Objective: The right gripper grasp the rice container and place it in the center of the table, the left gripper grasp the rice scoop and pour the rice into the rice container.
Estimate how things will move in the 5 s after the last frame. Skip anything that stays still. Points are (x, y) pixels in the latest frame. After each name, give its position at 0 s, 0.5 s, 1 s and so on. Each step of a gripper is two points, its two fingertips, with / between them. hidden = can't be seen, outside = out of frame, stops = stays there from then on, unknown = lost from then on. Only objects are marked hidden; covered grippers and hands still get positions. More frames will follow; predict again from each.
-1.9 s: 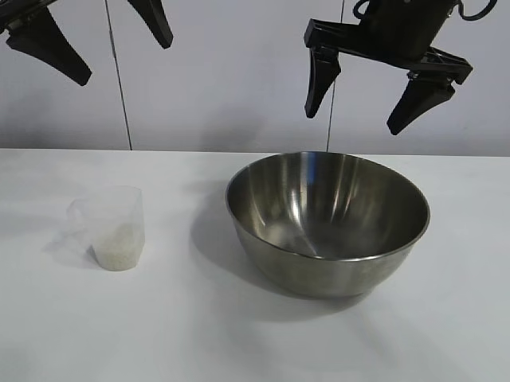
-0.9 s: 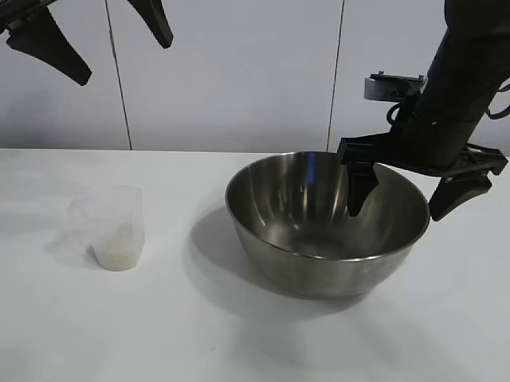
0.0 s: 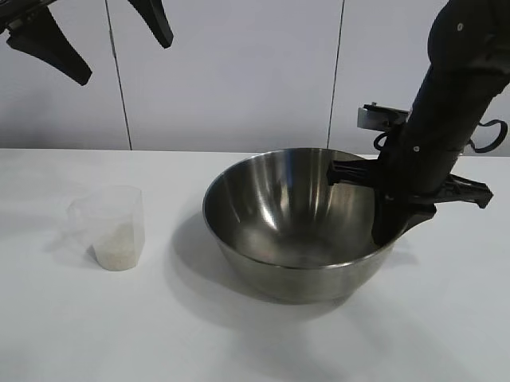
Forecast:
stainless steel bowl: (304, 224) (284, 233) (264, 241) (257, 245) stops
robot's left gripper: (110, 74)/(159, 51) (110, 74)/(159, 51) (110, 72)/(160, 49) (111, 71)/(160, 48) (111, 71)/(161, 48) (115, 64)/(163, 43) outside (8, 121)/(54, 136) outside/(41, 278) (18, 246)/(59, 265) (27, 236)/(68, 253)
robot's right gripper: (382, 235)/(382, 235) (361, 229)/(362, 230) (333, 259)/(334, 259) (311, 237)/(352, 247) (342, 114)/(388, 134) (349, 98)/(396, 118) (354, 103)/(402, 121) (356, 105)/(404, 122) stops

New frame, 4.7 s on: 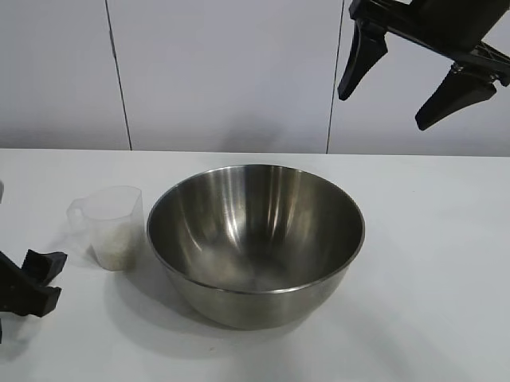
clear plastic rice scoop: (111, 227) (111, 227) (111, 227) (115, 226) (122, 225) (123, 223) (121, 222) (122, 221) (125, 220) (129, 197) (134, 169)
white rice: (117, 248) (117, 248) (117, 248) (120, 248) (125, 246) (125, 245) (122, 244) (123, 242) (125, 242) (130, 218) (136, 189)
robot's left gripper: (24, 245)/(64, 264) (26, 230)/(66, 247) (43, 231)/(81, 247) (53, 211)/(92, 225) (59, 202)/(97, 215) (69, 205)/(93, 212) (86, 203)/(104, 209) (99, 205)/(105, 207) (111, 208)/(112, 208) (111, 205)/(112, 205) (105, 162)/(106, 162)

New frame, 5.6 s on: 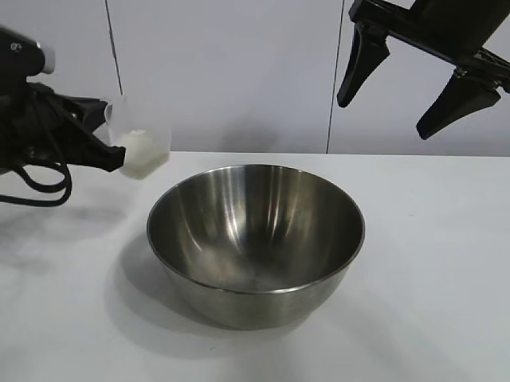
clear plastic rice scoop: (139, 136) (174, 118) (215, 128) (230, 144) (233, 157) (237, 169) (237, 168) (236, 163) (235, 163) (237, 157) (236, 163)
white rice: (142, 154) (168, 136) (205, 145) (228, 166) (241, 195) (246, 240) (253, 264) stops
robot's left gripper: (130, 94)/(131, 95) (187, 83)/(187, 84) (235, 99)/(235, 100) (247, 136)/(247, 136) (266, 133)/(265, 134) (267, 141)/(267, 141) (268, 138)/(267, 139) (267, 133)/(266, 133) (265, 138)/(265, 138) (273, 124)/(273, 124) (267, 130)/(267, 131)

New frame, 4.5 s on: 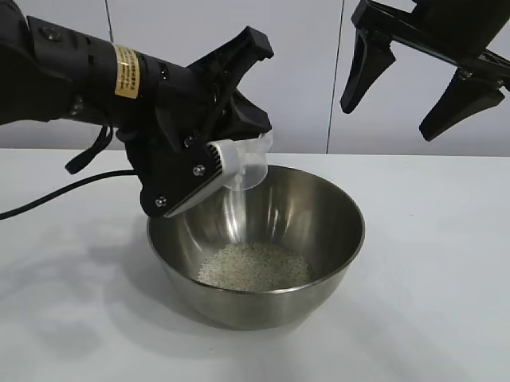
clear plastic rice scoop: (237, 157) (236, 163) (249, 186) (236, 83) (154, 51) (89, 115) (114, 174) (116, 195) (118, 217) stops
robot's left gripper: (273, 124)/(273, 125) (267, 130)/(267, 131) (254, 121)/(254, 122) outside (52, 74)/(53, 74) (79, 134)/(80, 134) (91, 190)/(92, 191) (90, 202)/(95, 203) (57, 242)/(85, 252) (8, 158)/(56, 162) outside/(30, 85)

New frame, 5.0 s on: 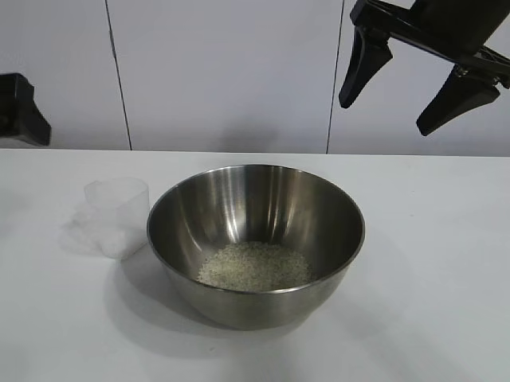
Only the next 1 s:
robot's left gripper: outside/(30, 85) (85, 99)/(135, 79) (121, 111)/(167, 86)

